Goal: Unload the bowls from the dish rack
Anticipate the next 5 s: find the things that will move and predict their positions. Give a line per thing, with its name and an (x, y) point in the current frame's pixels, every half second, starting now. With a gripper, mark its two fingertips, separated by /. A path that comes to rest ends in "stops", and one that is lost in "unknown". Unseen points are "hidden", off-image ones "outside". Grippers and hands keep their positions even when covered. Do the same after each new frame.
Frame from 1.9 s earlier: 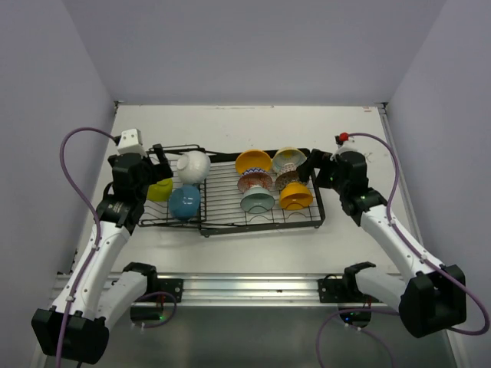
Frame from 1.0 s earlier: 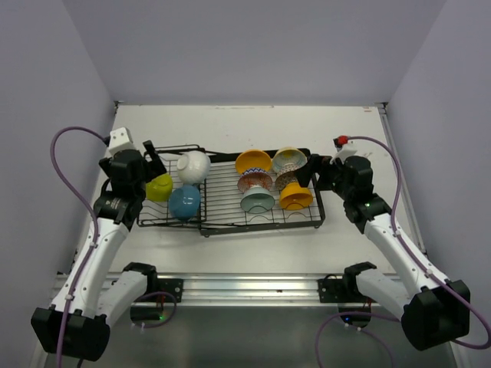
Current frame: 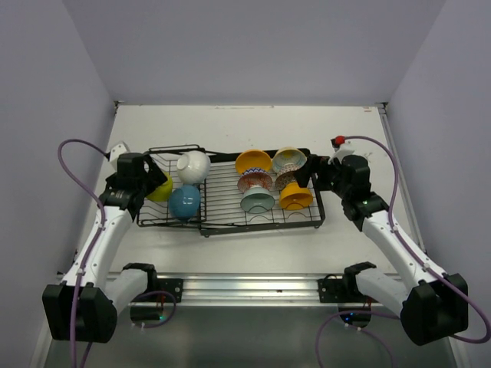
lime green bowl: (158, 187) (156, 186) (158, 184) (159, 182) (158, 171) (152, 145) (191, 136) (208, 136) (227, 143) (236, 147) (242, 148)
robot's left gripper: (136, 191)/(159, 176) (138, 190)/(157, 177) (138, 187)/(155, 175) (139, 182)/(155, 171) (139, 168)/(155, 158) (130, 141)/(147, 131) (176, 129)/(185, 121) (190, 127)/(195, 125) (217, 130)/(219, 133) (224, 132)/(224, 135) (232, 134)/(229, 135)
robot's right gripper: (294, 172)/(317, 172) (294, 173)/(317, 173) (294, 173)/(317, 173) (295, 173)/(317, 173) (296, 175)/(319, 175) (295, 175)/(318, 174) (290, 164)/(310, 160) (274, 148)/(278, 146) (257, 153)/(251, 150) (253, 152)/(246, 151) (251, 152)/(248, 152)

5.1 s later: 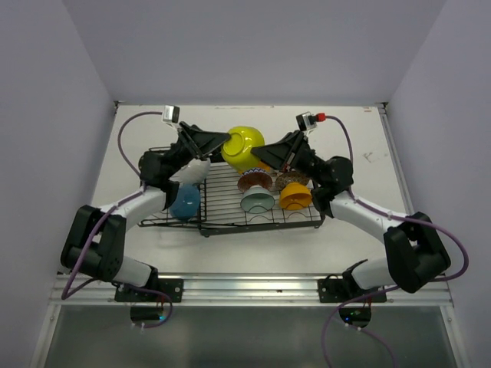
lime green bowl: (243, 148) (245, 145) (250, 140) (294, 109) (337, 132) (342, 140) stops
robot's left gripper: (234, 136)/(230, 135) (239, 140)/(233, 136) (231, 130)/(231, 133) (178, 117)/(201, 117) (159, 152)/(186, 150) (160, 152)/(187, 150) (164, 153)/(191, 152) (165, 153)/(191, 152) (176, 157)/(201, 158) (186, 150)/(214, 153) (188, 157)/(216, 162)
robot's right gripper: (251, 150)/(249, 150) (248, 142)/(248, 142) (247, 143)/(247, 143) (283, 108)/(283, 108) (327, 134)/(328, 134) (330, 138)/(330, 138) (324, 142)/(332, 142) (323, 132)/(340, 134) (319, 146)/(339, 149) (314, 168)/(335, 170) (309, 171)/(333, 174)

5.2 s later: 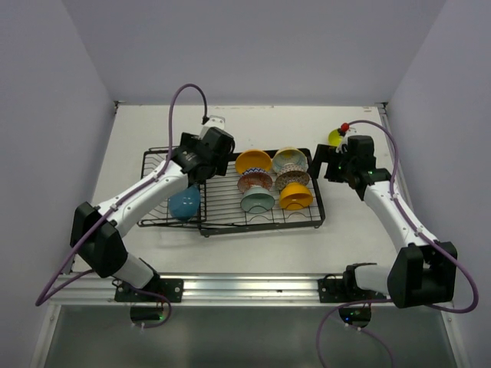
white bowl: hidden hidden hidden hidden (190, 167) (189, 167) (183, 165) (177, 163) (179, 157) (195, 157) (208, 162)
robot's left gripper: (186, 159)/(215, 164) (187, 161)/(214, 166) (187, 162)/(214, 167) (186, 164)/(211, 169) (186, 164)/(208, 169) (184, 164)/(206, 169) (176, 160)/(199, 163) (161, 150)/(186, 147) (167, 151)/(190, 147) (178, 147)/(198, 142) (191, 158)/(208, 154)
robot's right gripper: (309, 170)/(332, 173) (308, 170)/(331, 172) (308, 170)/(331, 173) (307, 170)/(331, 173) (307, 169)/(331, 172) (307, 170)/(331, 173) (308, 169)/(331, 172) (305, 166)/(328, 167) (268, 168)/(285, 165) (223, 179)/(235, 174) (210, 168)/(221, 168)

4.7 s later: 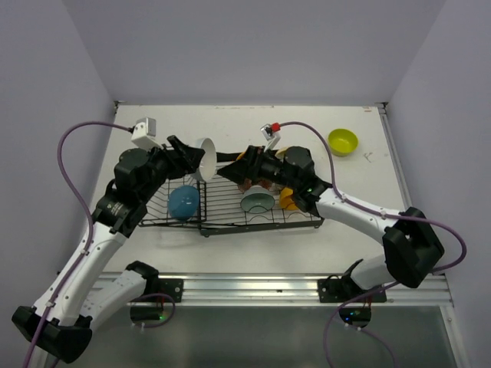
white bowl: (202, 159) (212, 163) (244, 149) (277, 135) (304, 135) (324, 158) (341, 174) (345, 153) (348, 132) (347, 133) (345, 137)
robot's left gripper: (184, 154)/(202, 150) (192, 157)/(208, 154) (193, 158)/(210, 155) (171, 142)/(199, 141) (158, 154)/(188, 154) (158, 157)/(188, 157) stops
robot's right gripper: (218, 171)/(230, 169) (209, 168)/(219, 168) (217, 166)/(217, 166) (242, 148)/(242, 149) (346, 140)/(347, 140) (356, 181)/(356, 181) (352, 189)/(353, 189) (356, 166)/(357, 166) (363, 135)/(363, 135) (359, 145)/(359, 145) (354, 135)/(362, 140)

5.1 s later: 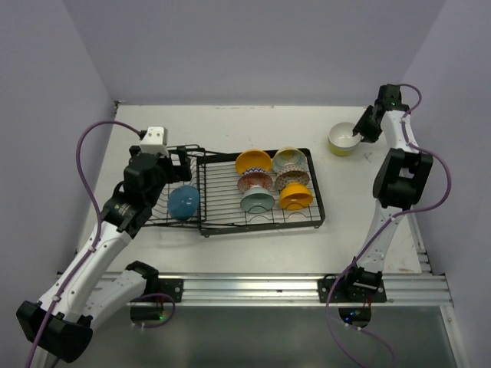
robot's left gripper: (159, 158)/(189, 159) (159, 158)/(188, 159) (160, 158)/(190, 160) (172, 159)/(201, 162) (182, 184)/(210, 187) (173, 194)/(202, 195) (175, 201)/(203, 202) (178, 200)/(206, 204) (181, 199)/(206, 204) (182, 200)/(195, 202) (176, 200)/(191, 202)
robot's right gripper: (354, 136)/(362, 140) (355, 144)/(359, 146) (350, 131)/(368, 142) (334, 147)/(352, 158) (323, 164)/(341, 174) (322, 166)/(340, 175) stops

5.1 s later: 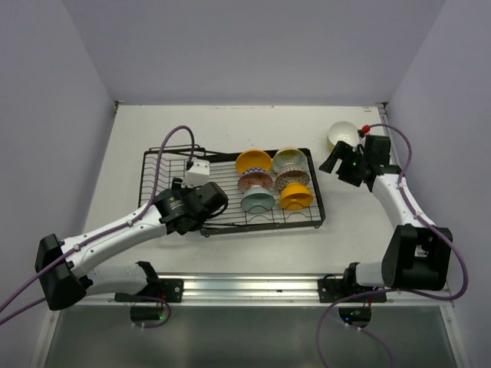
blue bowl: hidden (189, 143) (226, 158) (253, 164) (258, 164) (266, 153) (299, 136) (334, 125) (346, 126) (344, 134) (344, 134)
robot's left gripper: (176, 199)/(191, 201) (173, 155)/(190, 154) (223, 155)/(234, 159) (240, 160)/(248, 166) (243, 161)/(252, 168) (207, 155)/(232, 164) (172, 165)/(202, 170) (164, 166)/(195, 170) stops
robot's right gripper: (321, 168)/(339, 176) (324, 159)/(343, 166) (292, 157)/(306, 157) (266, 165)/(275, 160) (268, 163)/(269, 163) (273, 163)/(274, 163) (336, 130)/(336, 130) (353, 130)/(353, 130) (361, 135)/(361, 135) (351, 136)/(362, 141) (350, 136)/(364, 142)

